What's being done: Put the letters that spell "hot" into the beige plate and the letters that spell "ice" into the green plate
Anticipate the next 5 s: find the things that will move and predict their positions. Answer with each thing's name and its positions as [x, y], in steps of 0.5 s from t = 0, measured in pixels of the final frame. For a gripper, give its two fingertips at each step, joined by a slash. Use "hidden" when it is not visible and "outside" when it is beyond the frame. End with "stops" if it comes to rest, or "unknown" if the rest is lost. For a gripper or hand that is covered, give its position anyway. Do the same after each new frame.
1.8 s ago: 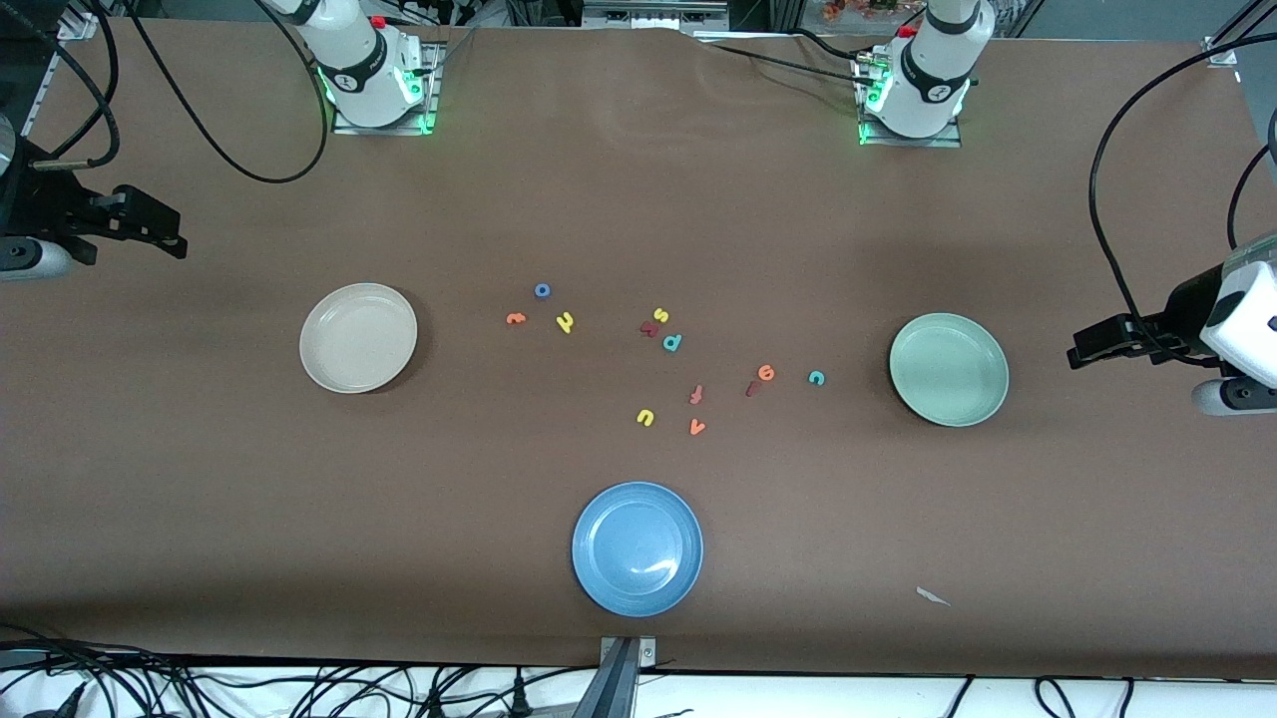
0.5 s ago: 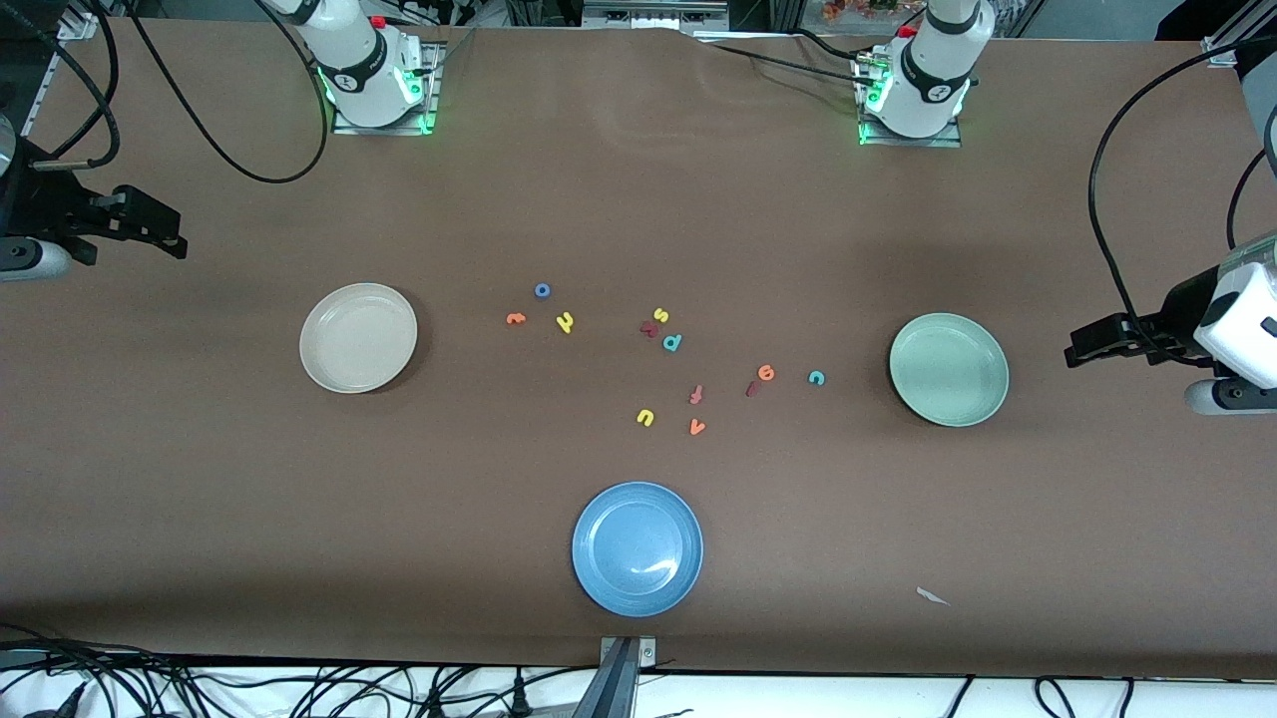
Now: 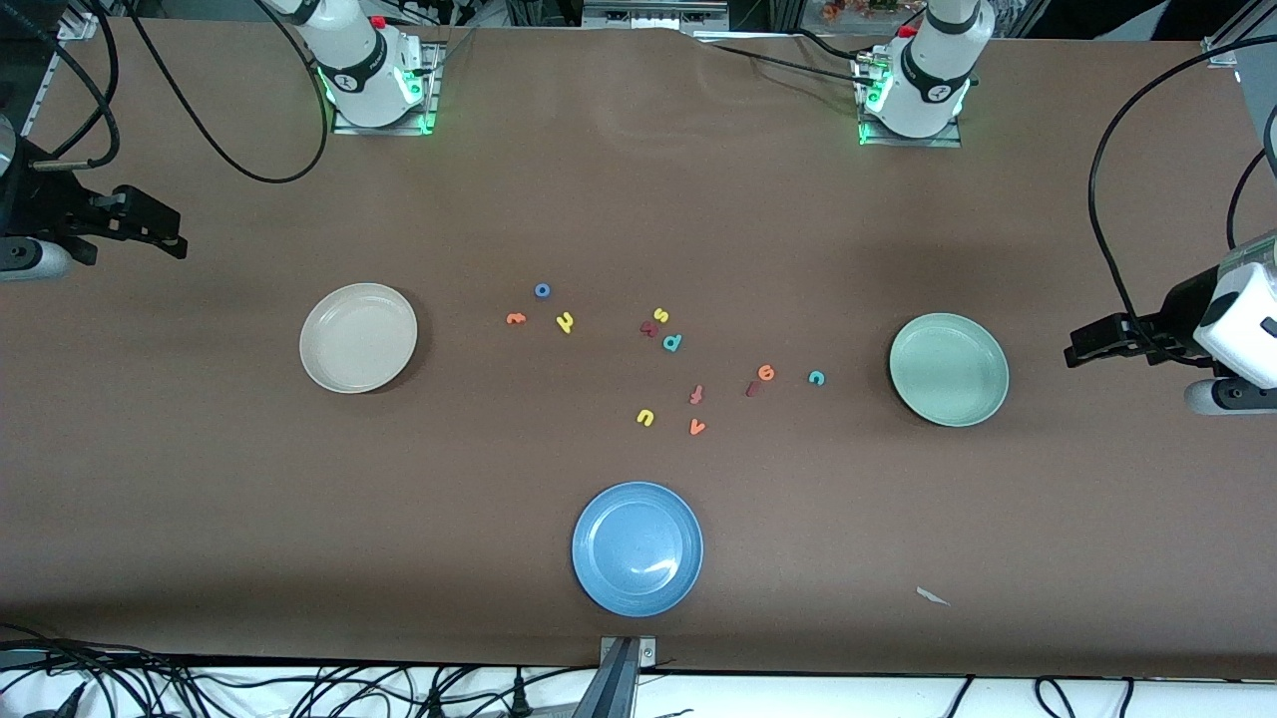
robot's left gripper: [1069, 359]/[1144, 356] [1065, 358]/[1140, 356] [1053, 355]/[1128, 354] [1035, 351]/[1108, 352] [971, 343]/[1045, 350] [868, 337]/[937, 346] [817, 342]/[875, 350] [801, 361]/[852, 367] [799, 362]/[838, 366] [799, 366]/[834, 370] [802, 372]/[827, 375]

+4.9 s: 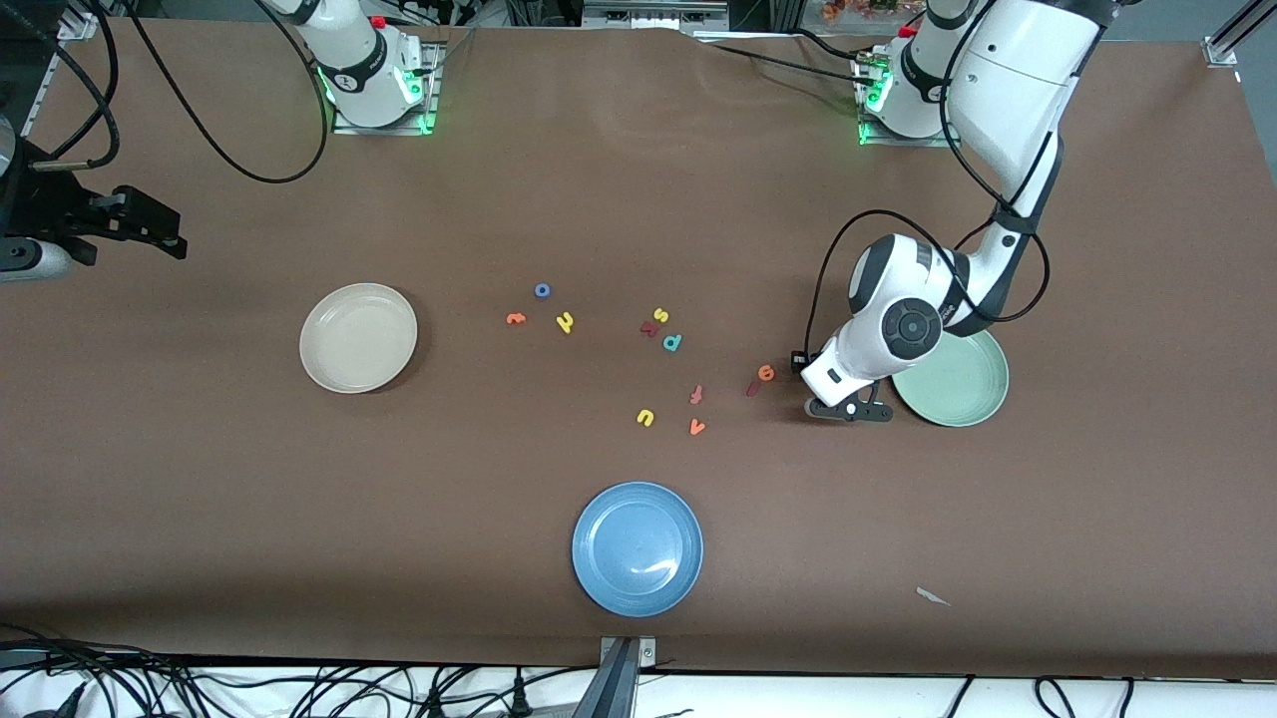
robot's left gripper: [801, 372]/[828, 375] [807, 374]/[821, 375] [806, 374]/[821, 375] [841, 359]/[857, 361] [939, 361]/[954, 361] [931, 360]/[954, 361] [904, 363]/[959, 363] [795, 356]/[847, 345] [743, 368]/[783, 358] stops
robot's right gripper: [98, 257]/[181, 251] [98, 257]/[181, 251] [102, 257]/[183, 251] [104, 257]/[185, 252] [146, 264]/[224, 256] [186, 280]/[263, 270] [303, 308]/[372, 299] [410, 320]/[471, 315] [441, 319]/[498, 315] [464, 326]/[518, 326] [480, 324]/[531, 321]

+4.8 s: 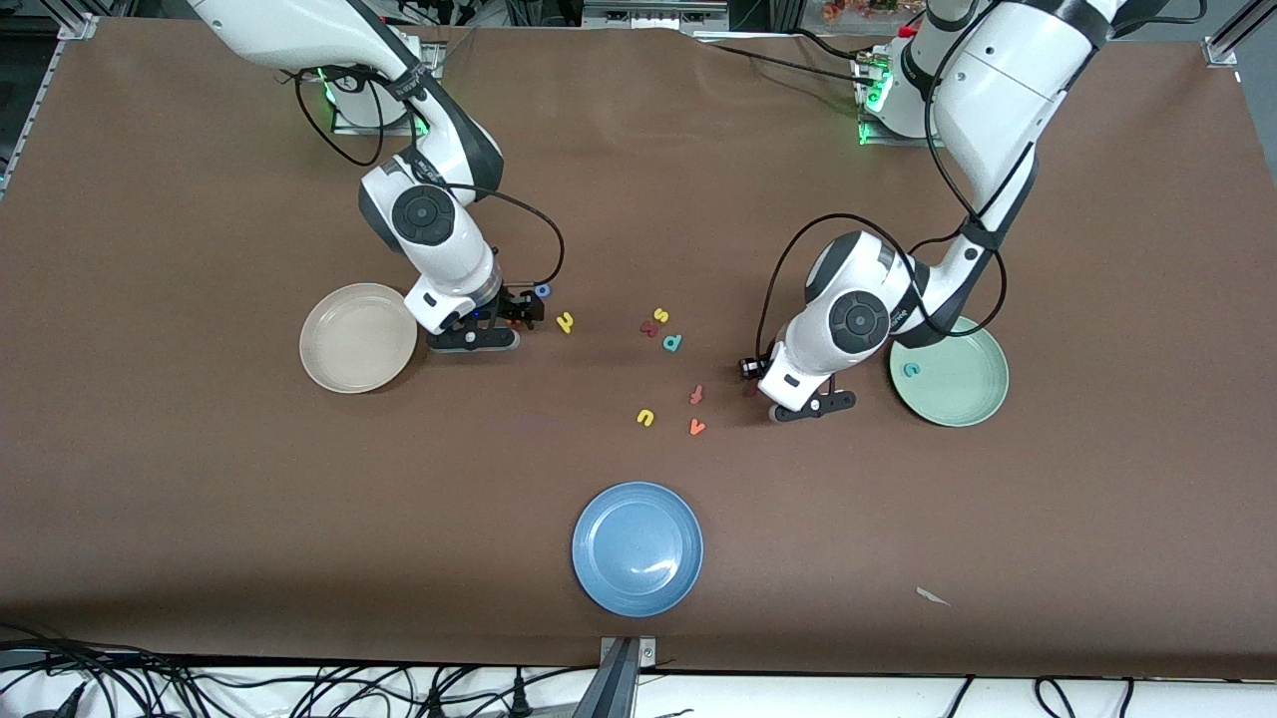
robot's left gripper: [748, 374]/[780, 367] [750, 373]/[782, 368] [757, 372]/[775, 369] [757, 372]/[772, 369] [808, 371]/[825, 368] [945, 344]/[962, 344] [967, 349]/[984, 349] [952, 359]/[987, 361] [884, 369]/[941, 361] [763, 381]/[807, 376] [741, 389]/[779, 388]
robot's right gripper: [476, 327]/[528, 326] [484, 320]/[534, 316] [491, 314]/[540, 309] [492, 317]/[540, 312] [499, 319]/[534, 316] [507, 320]/[531, 318] [510, 321]/[528, 318] [454, 327]/[475, 324] [356, 351]/[378, 344] [331, 348]/[370, 336] [348, 340]/[403, 330]

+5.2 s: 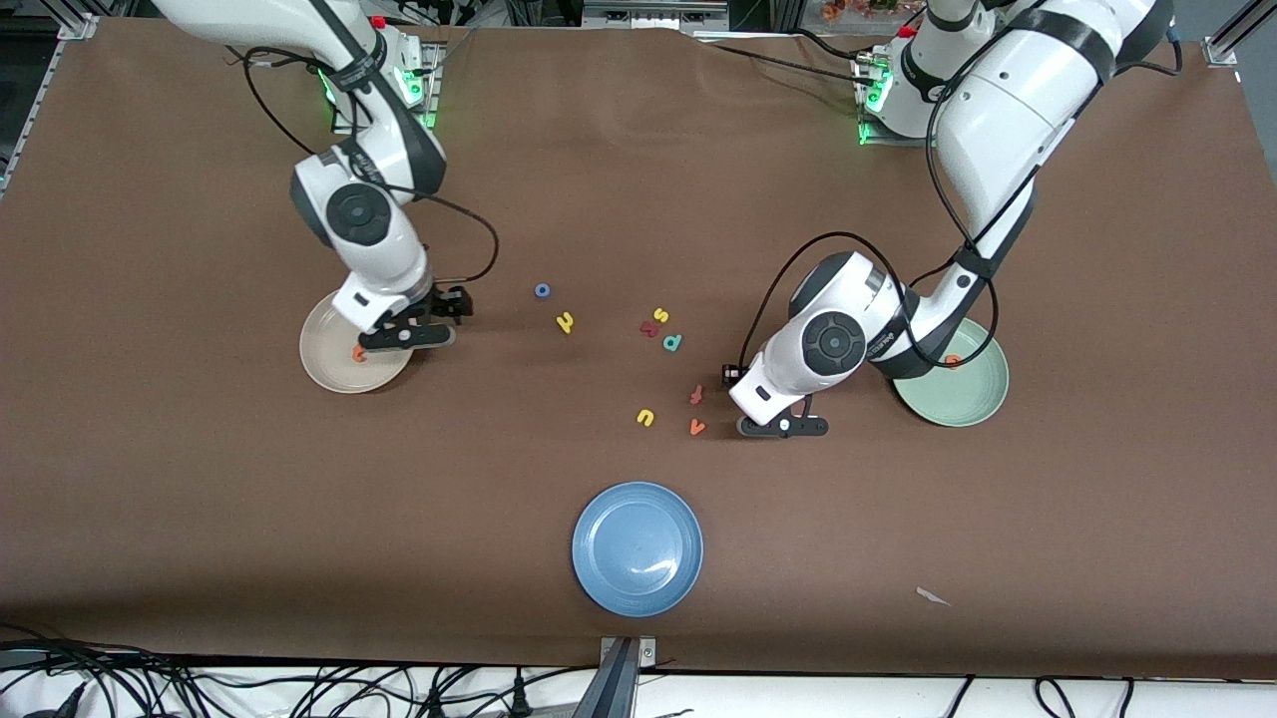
robot's left gripper: [733, 383]/[771, 384] [730, 383]/[764, 385] [736, 387]/[766, 389] [742, 388]/[759, 389] [746, 388]/[752, 388] [797, 392]/[803, 391] [920, 340]/[927, 340] [953, 317]/[960, 317] [945, 324]/[953, 324] [934, 337]/[980, 340] [995, 349]/[1061, 350]
robot's right gripper: [399, 326]/[453, 321] [483, 302]/[535, 305] [514, 288]/[563, 291] [517, 287]/[561, 289] [518, 288]/[558, 289] [520, 288]/[556, 288] [526, 289]/[552, 289] [533, 290]/[548, 290] [508, 300]/[523, 300] [402, 322]/[419, 320] [340, 327]/[373, 321]

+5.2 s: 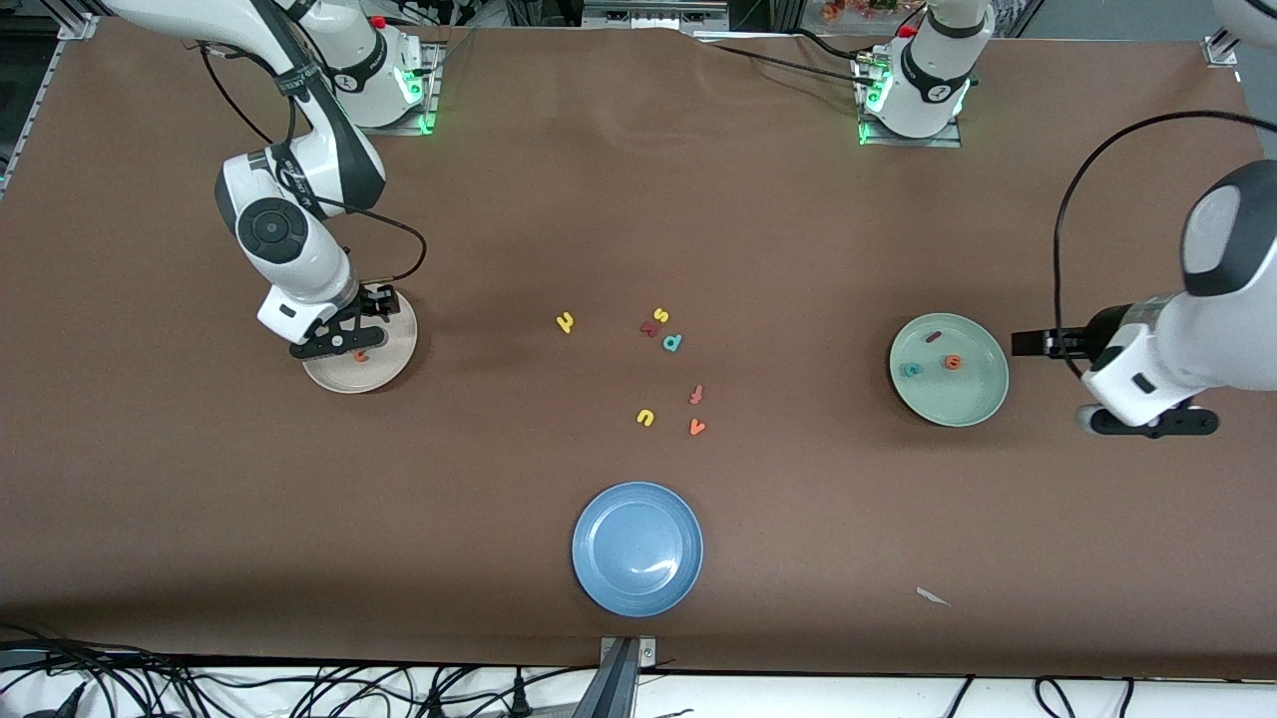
robot's left gripper: [1018, 344]/[1088, 344] [1042, 345]/[1119, 344] [1044, 359]/[1118, 356] [1072, 347]/[1151, 348] [1067, 345]/[1146, 345] [1063, 345]/[1142, 345] stops
robot's right gripper: [337, 326]/[383, 318] [375, 318]/[428, 310] [468, 309]/[521, 305] [520, 304]/[571, 303] [532, 311]/[580, 311] [538, 318]/[584, 317] [543, 320]/[582, 320] [552, 323]/[577, 322] [555, 325]/[572, 325] [463, 348]/[481, 346] [362, 334]/[380, 330]

